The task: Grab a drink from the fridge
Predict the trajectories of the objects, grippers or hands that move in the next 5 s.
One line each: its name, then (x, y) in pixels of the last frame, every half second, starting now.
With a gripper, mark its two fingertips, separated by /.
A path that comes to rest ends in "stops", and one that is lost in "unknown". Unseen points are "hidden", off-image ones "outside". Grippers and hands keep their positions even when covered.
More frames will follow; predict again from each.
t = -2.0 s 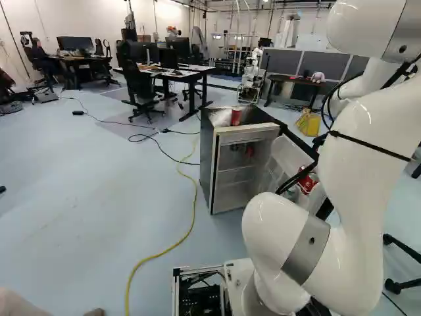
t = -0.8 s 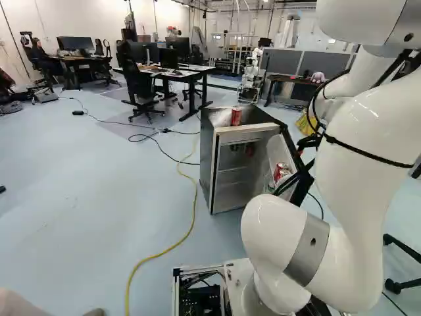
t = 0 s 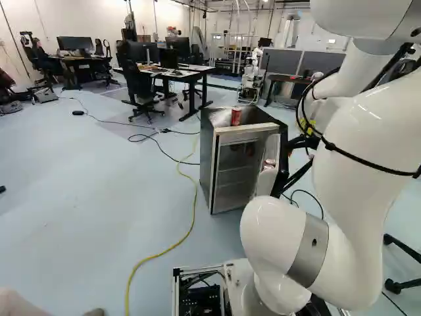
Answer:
black mini fridge door: (270, 192) (264, 190) (260, 188) (257, 186) (253, 184) (252, 182) (250, 180) (249, 179) stops
robot's right gripper: (290, 155)/(321, 168) (284, 155)/(314, 168) (276, 156)/(307, 168) (268, 156)/(298, 167) (260, 155)/(289, 164) (253, 153)/(282, 161) (252, 156)/(280, 164) (251, 157)/(279, 165) (247, 156)/(275, 162) (243, 154)/(270, 160) (239, 151)/(266, 156)

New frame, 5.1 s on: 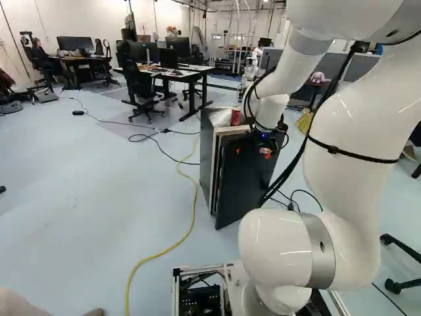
robot's right gripper: (239, 151)/(265, 156) (235, 148)/(260, 152) (231, 145)/(256, 149) (228, 143)/(252, 146) (228, 141)/(252, 145) (228, 141)/(252, 144) (227, 147)/(252, 150) (225, 147)/(251, 149) (224, 138)/(251, 140) (226, 124)/(253, 127) (227, 111)/(254, 114)

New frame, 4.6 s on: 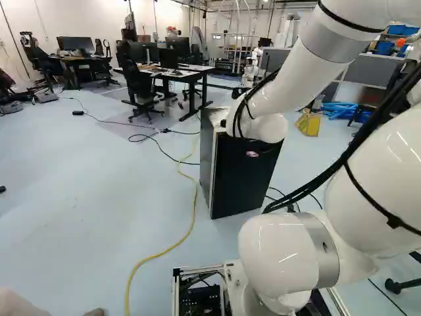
robot's right gripper: (226, 121)/(253, 123) (227, 110)/(254, 112) (227, 110)/(254, 113) (226, 117)/(253, 119) (224, 122)/(249, 124) (224, 121)/(248, 123) (225, 119)/(248, 121) (226, 118)/(249, 120) (226, 116)/(249, 118) (226, 114)/(249, 116) (226, 112)/(248, 115)

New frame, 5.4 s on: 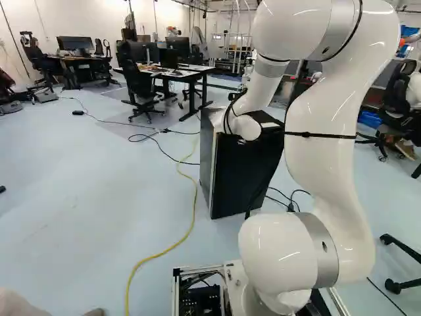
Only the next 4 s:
robot's right gripper: (228, 112)/(245, 114) (232, 111)/(241, 112) (233, 105)/(242, 106) (233, 103)/(242, 104) (232, 105)/(241, 105) (230, 109)/(240, 109) (228, 118)/(238, 118) (226, 128)/(237, 128) (226, 136)/(236, 136)

